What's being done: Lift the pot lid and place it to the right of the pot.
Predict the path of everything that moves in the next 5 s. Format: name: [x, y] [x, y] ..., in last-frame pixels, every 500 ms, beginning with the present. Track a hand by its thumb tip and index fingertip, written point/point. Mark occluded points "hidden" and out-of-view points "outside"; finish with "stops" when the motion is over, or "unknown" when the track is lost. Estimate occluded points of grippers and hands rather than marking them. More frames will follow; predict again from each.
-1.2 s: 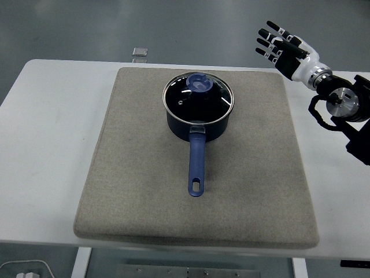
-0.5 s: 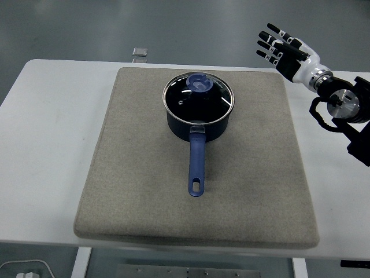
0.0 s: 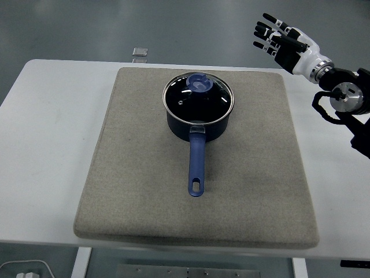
glass pot lid with blue knob: [198, 98] [198, 98] [198, 98] [198, 98] [198, 98] [198, 98] [198, 98] [198, 98] [199, 98] [200, 95] [203, 92]
white and black robot hand: [257, 28]/[264, 15] [237, 28]/[242, 6] [218, 44]/[215, 9] [215, 68]/[198, 30] [218, 82]/[190, 50] [219, 93]/[184, 68] [215, 97]/[181, 74] [212, 97]/[183, 76] [210, 97]/[184, 78] [211, 93]/[186, 75] [213, 89]/[190, 71]

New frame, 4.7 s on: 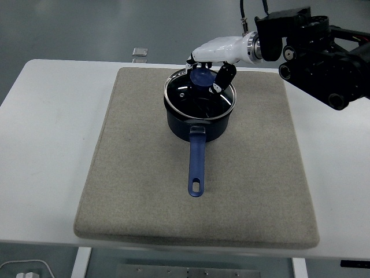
glass pot lid with blue knob: [200, 93] [213, 88] [258, 70] [280, 79] [276, 97] [267, 107] [264, 110] stops
white and black robot hand: [211, 91]/[187, 72] [222, 85]/[200, 68] [264, 68]/[248, 54] [285, 78]/[270, 64] [280, 97]/[267, 83] [271, 106]/[258, 93] [272, 93]/[249, 63] [242, 57]/[236, 19] [247, 21]/[249, 6] [247, 25]/[254, 9] [252, 25]/[259, 9]

